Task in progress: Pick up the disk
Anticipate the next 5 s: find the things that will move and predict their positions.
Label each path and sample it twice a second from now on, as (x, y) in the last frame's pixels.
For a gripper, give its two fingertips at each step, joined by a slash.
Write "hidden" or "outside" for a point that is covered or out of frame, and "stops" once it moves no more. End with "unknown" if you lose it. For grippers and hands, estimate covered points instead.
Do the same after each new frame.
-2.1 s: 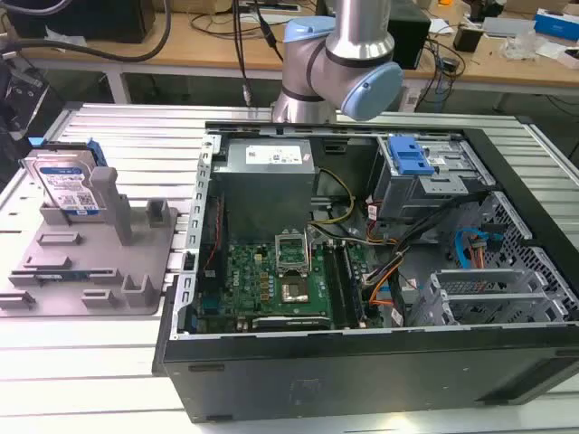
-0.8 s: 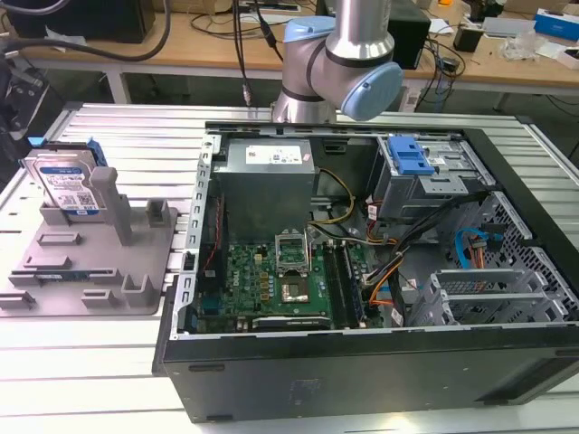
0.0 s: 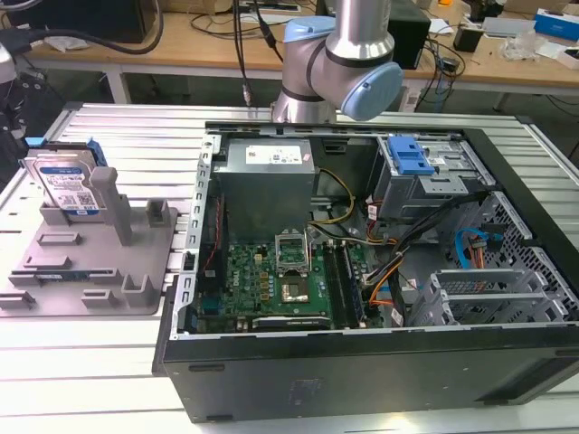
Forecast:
black two-finger gripper: (27, 156)/(8, 168) (27, 154)/(12, 168) (27, 152)/(16, 166) (28, 150)/(21, 162) (31, 146)/(29, 154) (35, 141)/(35, 147) (35, 140)/(35, 148) (35, 140)/(34, 148) (35, 140)/(32, 149) stops

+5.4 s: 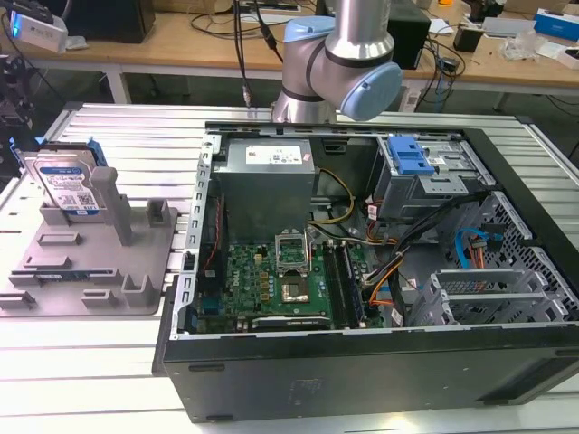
black two-finger gripper: (33, 139)/(28, 150) (27, 132)/(20, 142) (26, 126)/(16, 138) (27, 121)/(14, 138) (27, 121)/(14, 138) (28, 121)/(14, 139) (29, 122)/(14, 140) (30, 123)/(15, 141) (31, 124)/(16, 142) (31, 125)/(17, 144) (33, 128)/(19, 146)

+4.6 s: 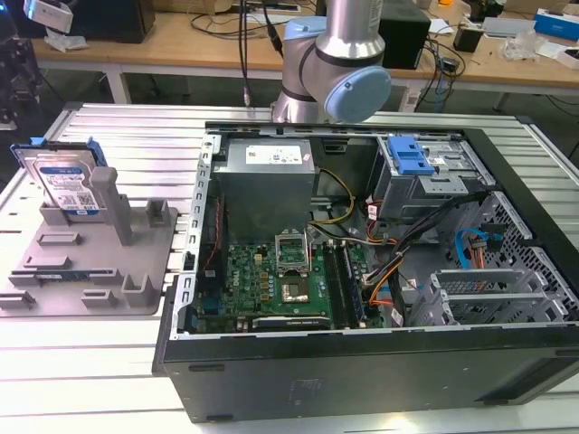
black two-finger gripper: (32, 126)/(17, 144) (33, 129)/(19, 147) (36, 134)/(23, 152) (39, 138)/(26, 156) (42, 142)/(28, 159) (44, 146)/(30, 163) (46, 147)/(31, 165) (47, 150)/(33, 168) (48, 152)/(34, 170) (45, 156)/(37, 169) (43, 158)/(38, 169)

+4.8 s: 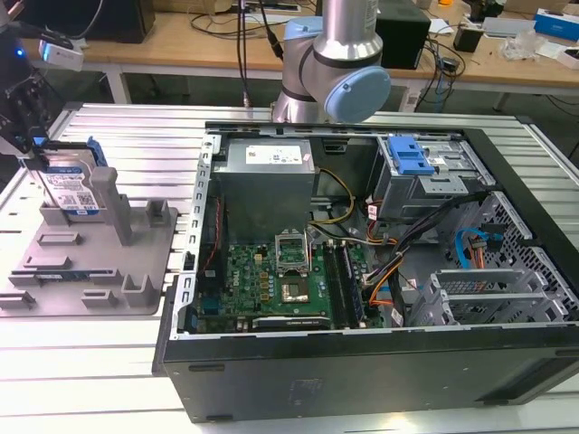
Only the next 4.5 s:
hard disk in blue caddy: (66, 180) (66, 180) (67, 179) (67, 179) (62, 170) (57, 159) (51, 146) (42, 125) (34, 105) (27, 89)
black two-finger gripper: (43, 158)/(38, 169) (43, 158)/(38, 169) (43, 158)/(38, 169) (43, 158)/(38, 169) (38, 148)/(32, 159) (30, 133)/(24, 145) (20, 116)/(14, 128) outside outside outside

